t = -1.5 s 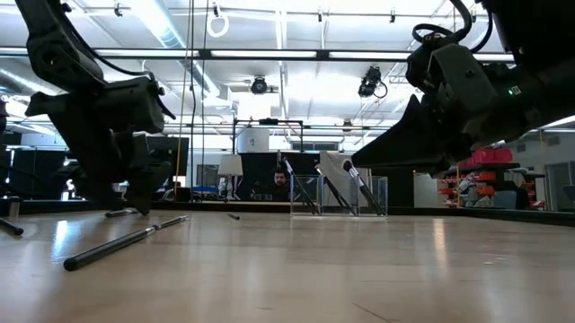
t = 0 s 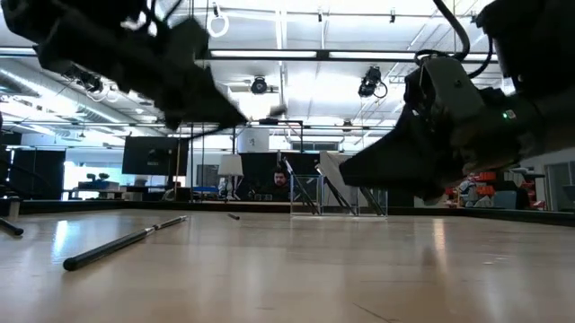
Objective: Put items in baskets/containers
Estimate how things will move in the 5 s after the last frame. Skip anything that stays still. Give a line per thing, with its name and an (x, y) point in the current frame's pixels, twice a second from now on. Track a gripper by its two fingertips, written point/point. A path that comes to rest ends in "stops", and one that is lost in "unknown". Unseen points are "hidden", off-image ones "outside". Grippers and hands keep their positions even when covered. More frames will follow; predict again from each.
black fluffy makeup brush: (234, 126) (241, 106) (249, 87) (283, 94) (335, 119) (368, 154) (369, 184) (365, 187) stops
robot's left gripper: (244, 122)/(245, 120) (268, 69)/(268, 67) (281, 63)/(282, 61) (280, 73)/(281, 68) (276, 107)/(281, 98) (274, 116)/(279, 109) (274, 118)/(278, 111) (274, 118)/(279, 110) (226, 162)/(232, 154) (171, 185)/(179, 182) (166, 203)/(192, 193)
robot's right gripper: (341, 172)/(344, 181) (292, 84)/(302, 110) (282, 40)/(287, 62) (289, 53)/(290, 55) (356, 58)/(357, 58) (364, 137)/(365, 137) (366, 167)/(370, 167) (356, 130)/(366, 133) (333, 101)/(338, 104) (343, 152)/(348, 151) (349, 160)/(352, 155)

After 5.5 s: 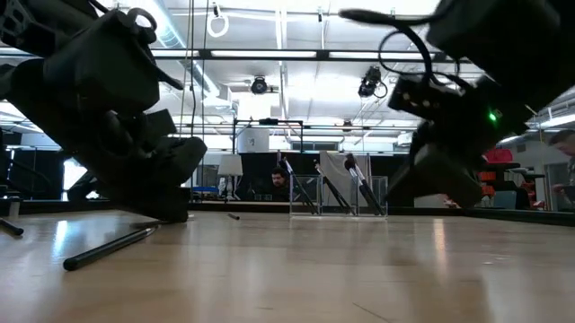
slim black makeup brush: (164, 222) (179, 216) (246, 160) (315, 79) (322, 60) (322, 58) (323, 59) (327, 77) (336, 107) (344, 136) (346, 168)
robot's left gripper: (167, 229)/(176, 229) (179, 224)/(181, 224) (269, 164)/(270, 163) (344, 54)/(345, 53) (347, 47)/(348, 46) (347, 48)/(348, 46) (347, 48)/(348, 47) (346, 50)/(348, 47) (313, 129)/(335, 115) stops
robot's right gripper: (385, 198)/(387, 191) (398, 181)/(399, 175) (373, 175)/(373, 177) (360, 66)/(352, 85) (367, 37)/(362, 47) (366, 38)/(363, 44) (369, 27)/(362, 41) (365, 34)/(364, 36) (364, 67)/(364, 67) (341, 116)/(342, 116) (339, 145)/(339, 145)

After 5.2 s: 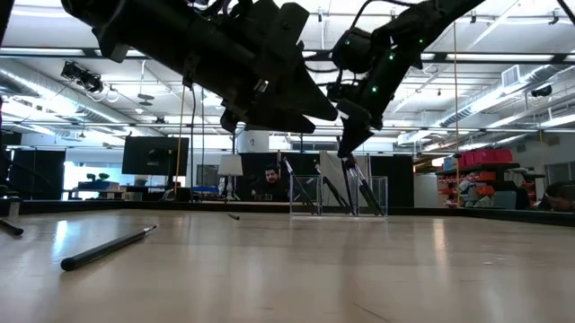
black fluffy makeup brush: (365, 187) (378, 187) stops
slim black makeup brush: (234, 216) (234, 216) (234, 216) (234, 216) (234, 216) (234, 216) (234, 216) (232, 218) (272, 208) (325, 136) (346, 102)
clear acrylic brush organizer: (339, 196) (355, 197) stops
robot's left gripper: (312, 128)/(333, 116) (312, 128)/(333, 116) (312, 128)/(333, 116) (247, 166)/(271, 165) (223, 192)/(253, 192) (218, 219)/(241, 221) (221, 232)/(227, 233) (218, 232)/(219, 232) (269, 208)/(270, 208) (341, 120)/(342, 119) (345, 103)/(346, 101)
robot's right gripper: (340, 156)/(341, 156) (335, 159)/(340, 159) (328, 132)/(334, 131) (349, 109)/(348, 112) (400, 134)/(398, 137) (402, 133)/(399, 136) (408, 129)/(404, 133) (416, 127)/(412, 131) (410, 147)/(407, 151) (373, 166)/(370, 173) (389, 70)/(382, 84)

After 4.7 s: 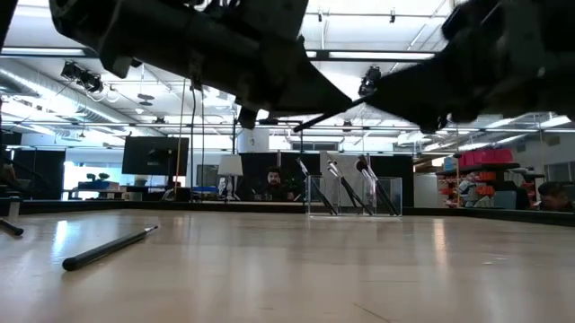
slim black makeup brush: (346, 107) (347, 100) (361, 122) (380, 121) (393, 147) (384, 182) stops
fine-tipped black makeup brush: (111, 247) (111, 247) (111, 247) (111, 247) (111, 247) (111, 247) (111, 247) (111, 247) (111, 247) (111, 247) (83, 243)
robot's left gripper: (344, 107)/(346, 106) (346, 100)/(347, 99) (341, 106)/(349, 100) (333, 121)/(354, 106) (332, 124)/(351, 111) (332, 124)/(351, 112) (332, 124)/(351, 112) (305, 131)/(325, 122) (186, 169)/(213, 147) (100, 227)/(144, 219) (133, 247)/(145, 249)
robot's right gripper: (370, 93)/(363, 108) (389, 74)/(386, 80) (388, 96)/(388, 96) (402, 80)/(402, 80) (389, 127)/(390, 128) (382, 161)/(383, 161) (367, 146)/(373, 146) (373, 87)/(372, 93) (436, 83)/(426, 91) (434, 102)/(427, 108) (433, 97)/(425, 104)

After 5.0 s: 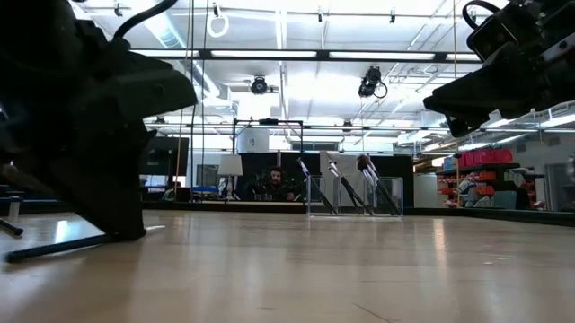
fine-tipped black makeup brush: (83, 243) (137, 237) (190, 231) (182, 230) (182, 230) (182, 230) (199, 220) (271, 159) (362, 50) (362, 46) (360, 57)
robot's left gripper: (133, 247)/(145, 249) (166, 238)/(167, 238) (217, 218)/(217, 218) (203, 211)/(222, 212) (189, 190)/(215, 194) (186, 245)/(200, 252) (187, 249)/(188, 250) (291, 157)/(293, 157) (373, 39)/(375, 38) (372, 39)/(374, 38) (365, 57)/(373, 53)
robot's right gripper: (433, 97)/(425, 104) (433, 97)/(425, 104) (434, 103)/(427, 110) (436, 108)/(428, 115) (436, 110)/(428, 116) (436, 110)/(428, 116) (436, 110)/(428, 117) (435, 139)/(428, 144) (405, 103)/(391, 115) (384, 28)/(373, 44) (380, 39)/(379, 41)

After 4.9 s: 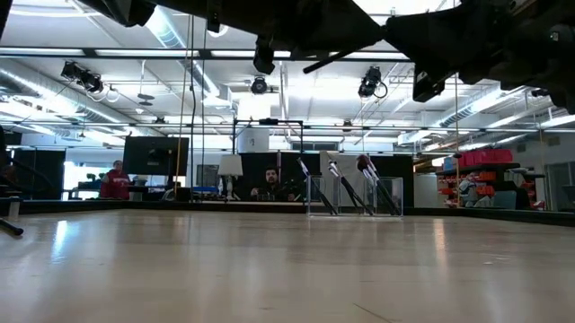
fine-tipped black makeup brush: (359, 46) (355, 94) (333, 123) (324, 164) (324, 178) (319, 187) stops
black-handled makeup brush: (7, 226) (7, 226) (7, 226) (7, 226) (7, 226) (7, 226) (7, 226) (7, 226) (7, 226) (7, 226) (85, 225)
robot's left gripper: (372, 42)/(375, 39) (293, 180)/(315, 179) (269, 196)/(287, 195) (270, 193)/(287, 192) (273, 189)/(292, 187) (274, 188)/(292, 186) (231, 160)/(246, 156) (30, 206)/(51, 208) outside/(14, 194) outside/(47, 229) (115, 229)/(128, 228)
robot's right gripper: (386, 29)/(385, 31) (363, 78)/(364, 78) (327, 109)/(328, 109) (320, 151)/(320, 151) (322, 164)/(323, 165) (313, 146)/(317, 149) (330, 98)/(329, 101) (389, 127)/(385, 131) (395, 129)/(391, 133) (394, 128)/(391, 132) (393, 122)/(389, 127)

